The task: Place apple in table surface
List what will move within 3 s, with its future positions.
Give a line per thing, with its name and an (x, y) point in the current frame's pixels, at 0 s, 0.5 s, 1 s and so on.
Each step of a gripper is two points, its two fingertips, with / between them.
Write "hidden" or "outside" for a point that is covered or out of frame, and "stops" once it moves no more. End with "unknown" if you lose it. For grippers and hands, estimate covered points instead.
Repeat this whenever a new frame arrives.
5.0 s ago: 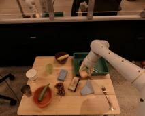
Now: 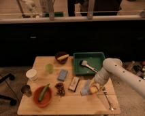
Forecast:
red-yellow apple: (94, 89) (94, 91) (94, 92) (93, 94) (92, 95) (91, 96) (91, 96)
robot's right gripper: (94, 89)/(90, 87) (94, 90)/(90, 88) (93, 90)/(92, 90) (92, 92)/(91, 92) (92, 94)/(90, 94) (96, 96)/(86, 93) (99, 97)/(83, 91)

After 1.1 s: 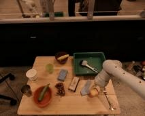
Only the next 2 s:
red-yellow apple: (94, 92) (93, 94) (92, 95) (91, 96) (90, 96)
robot's right gripper: (93, 91)/(92, 90) (92, 93)/(91, 92) (92, 95)/(90, 94) (97, 97)/(85, 92) (99, 97)/(84, 91)

